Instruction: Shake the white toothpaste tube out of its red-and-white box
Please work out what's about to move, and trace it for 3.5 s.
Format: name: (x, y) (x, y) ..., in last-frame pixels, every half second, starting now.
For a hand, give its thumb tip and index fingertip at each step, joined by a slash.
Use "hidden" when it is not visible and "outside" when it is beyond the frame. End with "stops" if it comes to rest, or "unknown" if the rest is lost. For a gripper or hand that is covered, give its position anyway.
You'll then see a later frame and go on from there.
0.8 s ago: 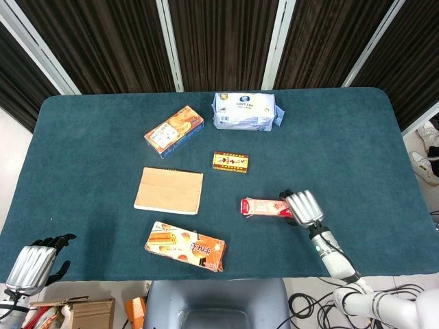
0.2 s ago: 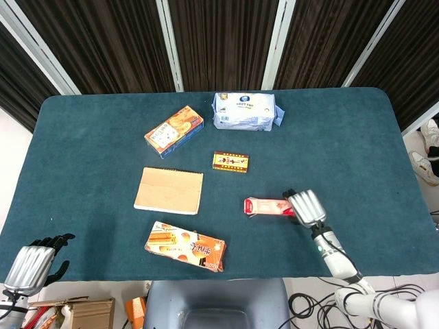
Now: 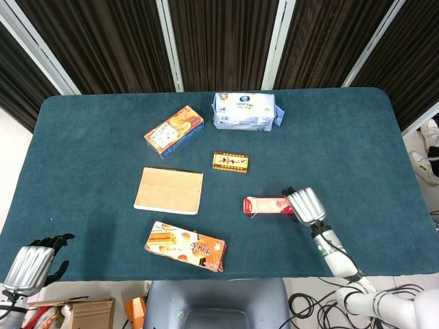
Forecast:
red-and-white toothpaste box: (273, 206) (276, 195) (279, 193) (285, 190) (294, 187) (286, 190) (280, 193) (280, 193)
white toothpaste tube: hidden (260, 194) (246, 204) (245, 203) (243, 206) stops
right robot hand: (290, 215)/(283, 192) (283, 203)/(275, 186) (278, 201)/(271, 187) (286, 197)/(279, 182) (312, 194)/(303, 172) (305, 201)/(295, 177) (299, 206)/(290, 182) (297, 206)/(291, 186)

